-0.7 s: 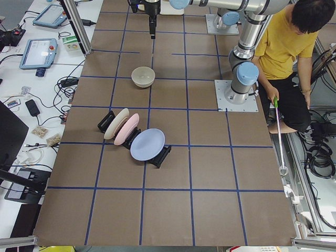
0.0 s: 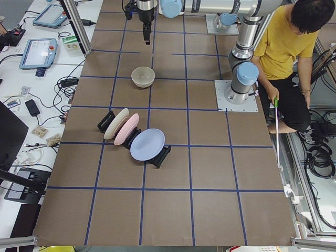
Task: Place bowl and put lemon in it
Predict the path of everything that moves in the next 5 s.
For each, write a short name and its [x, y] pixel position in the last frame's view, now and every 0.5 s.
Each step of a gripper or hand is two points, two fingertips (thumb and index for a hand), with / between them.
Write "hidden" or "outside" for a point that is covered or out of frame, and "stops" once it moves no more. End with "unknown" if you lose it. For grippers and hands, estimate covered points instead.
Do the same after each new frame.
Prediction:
cream bowl: [143, 77] [143, 77] [143, 77] [143, 76] [142, 75] [142, 68] [144, 51] [148, 49] stops
reacher stick with green handle: [277, 135] [278, 135] [278, 135] [279, 135] [279, 135] [279, 135] [279, 135] [279, 134] [280, 132] [278, 129] [278, 126]
left gripper (near arm): [148, 45]/[148, 41] [144, 62]/[144, 58] [141, 79]/[141, 74] [139, 91]/[139, 86] [140, 87]/[140, 84] [141, 78]/[141, 76] [145, 61]/[145, 58] [147, 58]/[147, 56] [148, 56]/[148, 54] [146, 51]/[146, 48] [150, 49]/[150, 45]
hand on the left: [278, 99]/[274, 103] [278, 99]/[274, 103] [278, 99]/[274, 103] [278, 99]/[275, 103] [279, 99]/[275, 103] [279, 99]/[275, 103] [278, 99]/[275, 103] [279, 98]/[275, 103] [279, 97]/[275, 103] [282, 95]/[277, 103] [287, 85]/[283, 92]
hand on the right: [306, 103]/[308, 109] [306, 103]/[308, 109] [306, 103]/[308, 109] [306, 103]/[308, 109] [306, 103]/[308, 109] [306, 103]/[308, 109] [307, 103]/[309, 109] [292, 95]/[293, 102] [281, 88]/[281, 95] [280, 85]/[280, 91] [281, 85]/[280, 91]

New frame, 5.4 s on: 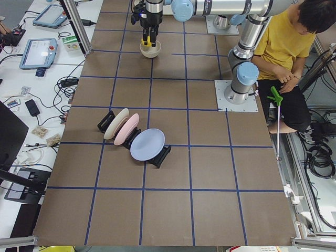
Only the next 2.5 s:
yellow lemon: [148, 41] [150, 46] [150, 49] stops
right gripper (far arm): [145, 45]/[146, 40] [148, 49]/[148, 45] [149, 52]/[149, 46] [151, 45]/[151, 40] [154, 37]/[154, 33] [156, 31]/[156, 28]
hand on the right: [282, 85]/[279, 91] [282, 84]/[280, 90] [286, 84]/[284, 90] [287, 83]/[285, 89] [286, 81]/[285, 87] [286, 80]/[285, 86]

